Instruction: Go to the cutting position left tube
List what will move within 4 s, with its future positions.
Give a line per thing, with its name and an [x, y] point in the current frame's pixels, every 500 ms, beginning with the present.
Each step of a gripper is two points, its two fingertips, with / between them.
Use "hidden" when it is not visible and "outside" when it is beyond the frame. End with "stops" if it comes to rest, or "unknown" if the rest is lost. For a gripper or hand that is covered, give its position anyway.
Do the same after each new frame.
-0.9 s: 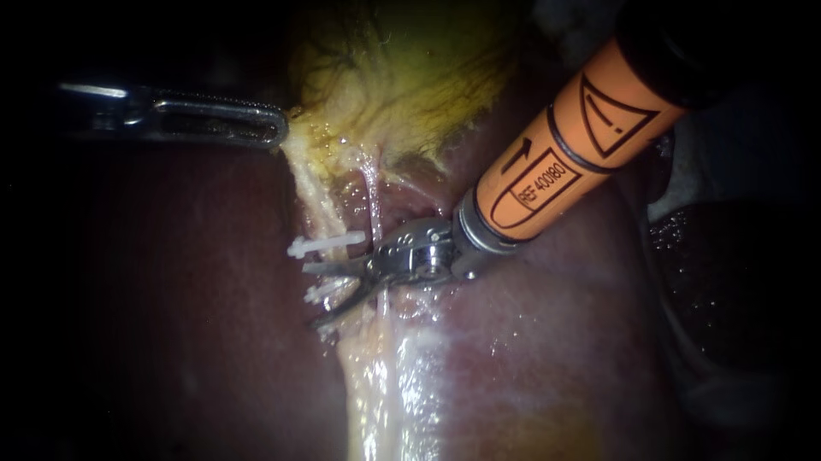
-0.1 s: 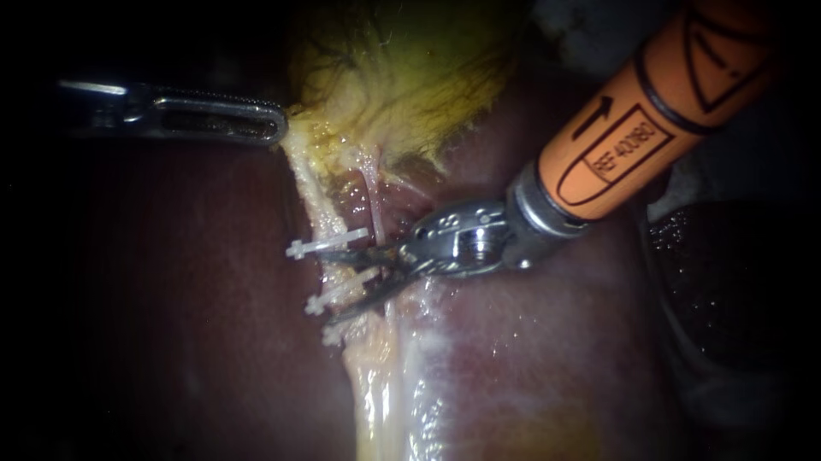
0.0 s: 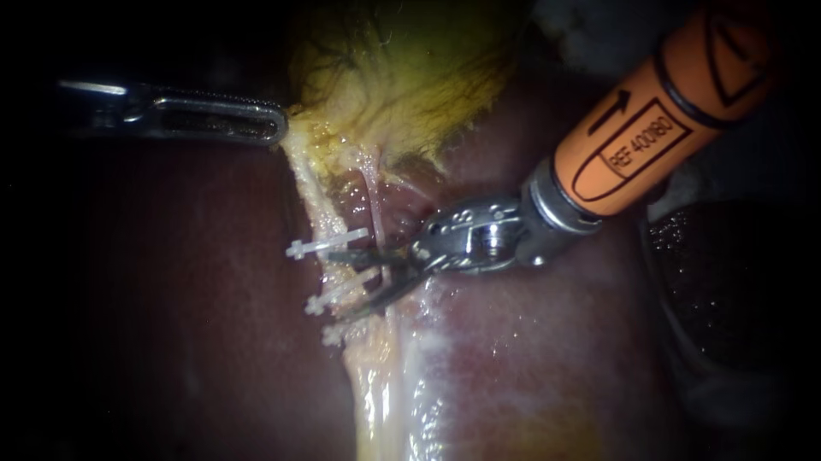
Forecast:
pale yellow tube (cystic duct): [332, 251] [332, 251] [332, 251] [327, 251] [316, 254] [304, 256] [317, 250] [309, 255] [310, 255]
white plastic clip: [327, 243] [327, 243] [327, 243] [321, 245] [309, 250] [298, 256] [309, 241] [300, 252] [309, 247]
white plastic clip: [340, 291] [340, 291] [340, 291] [335, 292] [321, 297] [308, 302] [327, 292] [321, 300] [319, 298]
white plastic clip: [351, 318] [351, 318] [351, 318] [348, 316] [337, 320] [326, 324] [341, 312] [336, 320] [336, 319]
right gripper: [326, 255]/[335, 324] [359, 245]/[368, 302] [343, 251]/[357, 297] [314, 254]/[319, 288] [291, 260]/[298, 301] [268, 266]/[276, 314] [272, 255]/[293, 298] [258, 271]/[283, 315] [240, 271]/[268, 323]

